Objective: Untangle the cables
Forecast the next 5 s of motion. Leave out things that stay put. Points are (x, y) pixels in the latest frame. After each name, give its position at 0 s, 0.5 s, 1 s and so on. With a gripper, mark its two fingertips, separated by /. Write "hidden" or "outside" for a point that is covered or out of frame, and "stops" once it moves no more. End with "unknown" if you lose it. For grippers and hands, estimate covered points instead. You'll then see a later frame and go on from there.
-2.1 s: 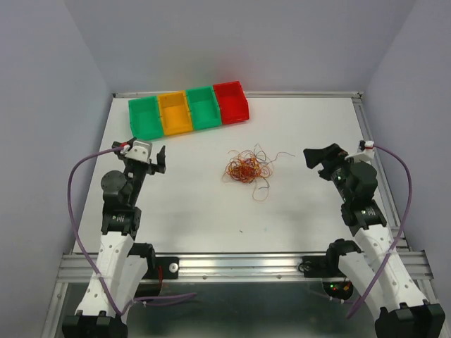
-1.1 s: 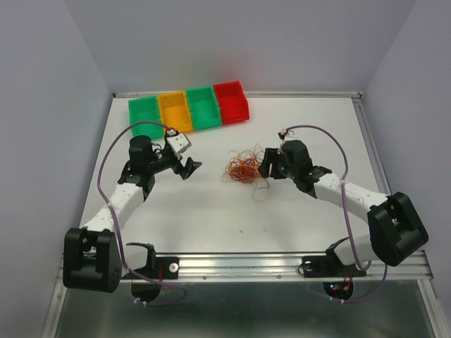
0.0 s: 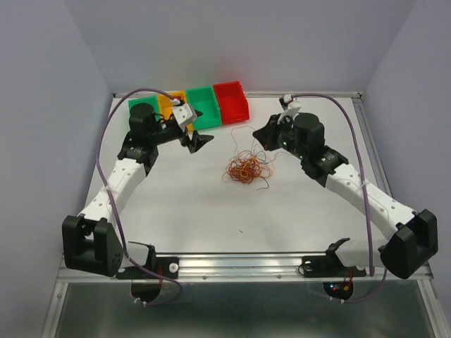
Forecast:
thin yellow cable: (245, 148) (239, 138) (231, 128) (220, 117) (196, 106) (194, 106) (197, 115) (175, 110) (158, 95) (140, 81) (134, 79)
robot's left gripper: (203, 114)/(214, 136) (227, 124)/(234, 142) (234, 124)/(234, 124) (195, 59)/(195, 59) (165, 24)/(165, 24) (177, 42)/(177, 42) (184, 61)/(184, 61) (144, 60)/(144, 60) (118, 42)/(118, 42) (109, 37)/(109, 37) (99, 37)/(99, 37)
robot's right gripper: (252, 134)/(252, 134) (251, 133)/(251, 133) (249, 134)/(255, 133) (237, 150)/(254, 143) (230, 155)/(241, 146) (226, 159)/(239, 148) (217, 143)/(227, 127) (222, 139)/(235, 127) (228, 131)/(244, 122) stops

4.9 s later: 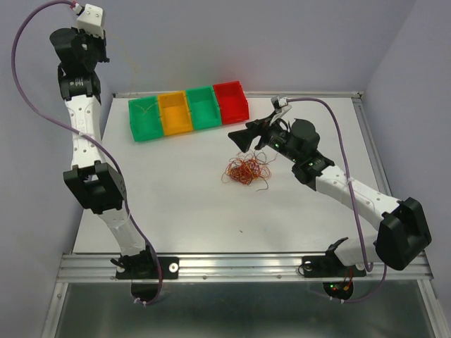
thin yellow cable: (135, 80) (129, 75) (131, 82) (138, 97) (145, 112) (146, 116) stops
robot's left gripper: (101, 37)/(101, 37) (94, 36)/(94, 36) (102, 49)/(102, 49) (109, 67)/(109, 67) (131, 88)/(131, 88) (126, 96)/(126, 96) (130, 101)/(130, 101) (127, 97)/(133, 99) (125, 88)/(135, 93) (188, 115)/(197, 125) (209, 122)/(217, 133)
robot's right gripper: (229, 132)/(245, 124) (229, 132)/(245, 124) (229, 132)/(245, 124) (229, 132)/(245, 124) (229, 132)/(245, 124) (229, 132)/(245, 124) (229, 132)/(245, 124) (229, 132)/(245, 124) (230, 132)/(247, 125) (250, 146)/(264, 145) (264, 166)/(275, 165)

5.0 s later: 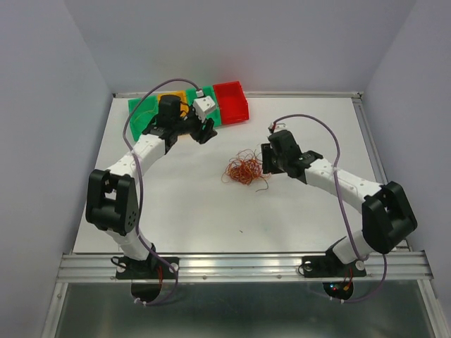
tangled orange cable bundle: (247, 170) (247, 172) (248, 175) (249, 178) (250, 181) (250, 182) (248, 181) stops
thin yellow cable: (251, 169) (248, 156) (246, 141) (244, 126) (252, 115) (280, 57) (267, 64) (237, 83) (222, 111) (209, 123) (208, 137)
robot's left gripper: (209, 122)/(217, 133) (208, 129)/(216, 140) (208, 126)/(216, 138) (229, 145)/(235, 158) (245, 160)/(250, 172) (246, 166)/(251, 176) (224, 137)/(233, 148) (197, 108)/(209, 126) (186, 100)/(202, 123) (191, 92)/(202, 118) (199, 103)/(207, 128)
robot's right gripper: (264, 166)/(275, 165) (264, 169)/(264, 169) (260, 122)/(260, 122) (260, 102)/(260, 102) (269, 96)/(269, 96) (339, 13)/(339, 13) (316, 13)/(316, 13) (263, 62)/(263, 62) (230, 91)/(230, 91) (217, 104)/(217, 104) (214, 107)/(214, 107)

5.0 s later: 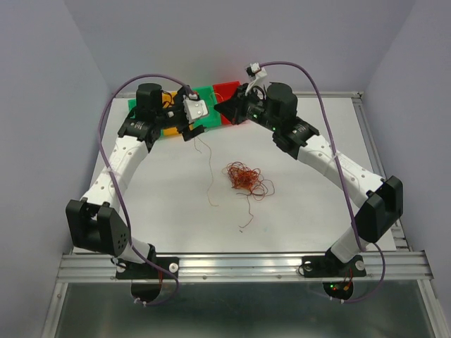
thin yellow cable: (208, 137) (204, 132) (204, 137) (206, 137) (199, 134) (198, 136) (183, 150) (183, 160) (186, 164) stops
robot's left gripper: (199, 103)/(207, 127) (193, 96)/(201, 121) (194, 96)/(198, 122) (205, 112)/(206, 130) (202, 112)/(205, 121) (191, 99)/(191, 99) (170, 103)/(170, 103) (169, 123)/(177, 134) (176, 135)/(182, 150) (173, 121)/(179, 140) (182, 134)/(183, 153)
robot's right gripper: (214, 107)/(214, 107) (214, 107)/(214, 107) (214, 109)/(214, 109) (213, 111)/(213, 111) (213, 113)/(213, 113) (212, 114)/(212, 114) (191, 127)/(191, 127) (198, 145)/(198, 145) (200, 150)/(200, 150) stops

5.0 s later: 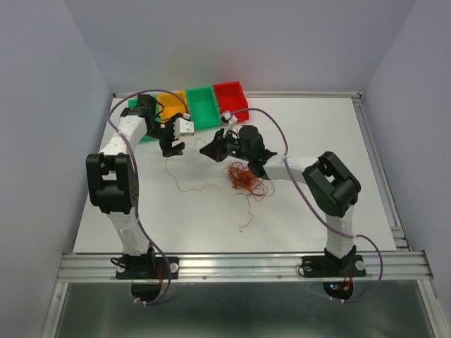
thin yellow cable: (186, 164) (183, 162) (179, 161) (174, 150) (178, 141) (179, 142) (184, 153) (190, 154) stops
robot's left gripper: (182, 135)/(183, 154) (182, 146)/(182, 146) (178, 140)/(178, 140) (166, 127)/(166, 127) (168, 113)/(168, 113) (173, 124)/(173, 124) (188, 148)/(188, 148) (193, 156)/(193, 156) (194, 161)/(194, 161) (196, 158)/(196, 158) (196, 155)/(197, 157)
robot's right gripper: (199, 151)/(199, 151) (199, 148)/(199, 148) (198, 155)/(198, 155) (185, 170)/(194, 161) (181, 184)/(187, 171) (184, 173)/(184, 173) (189, 159)/(189, 159) (196, 156)/(196, 156) stops

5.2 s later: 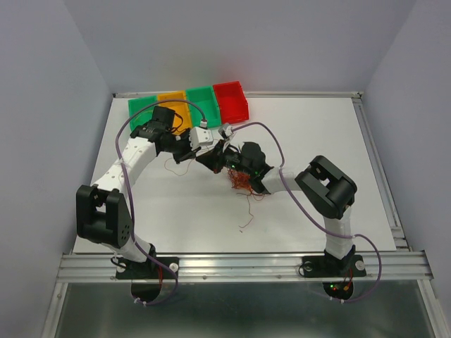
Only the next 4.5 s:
thin yellow cable: (190, 155) (190, 155) (190, 156) (190, 152) (192, 154) (193, 154) (195, 154) (166, 132) (142, 114) (143, 116)
robot's left gripper: (196, 155)/(197, 158) (196, 156)/(197, 158) (196, 159)/(196, 162) (196, 155)/(196, 158) (197, 155)/(198, 160) (198, 156)/(199, 162) (201, 163)/(201, 163) (171, 135)/(171, 135) (141, 107)/(141, 107) (148, 115)/(148, 115)
robot's right gripper: (196, 157)/(196, 157) (196, 157)/(196, 157) (198, 156)/(198, 156) (198, 158)/(198, 158) (197, 158)/(197, 158) (198, 160)/(198, 160) (200, 160)/(201, 160) (199, 164)/(210, 151) (205, 166)/(216, 154) (211, 167)/(222, 156)

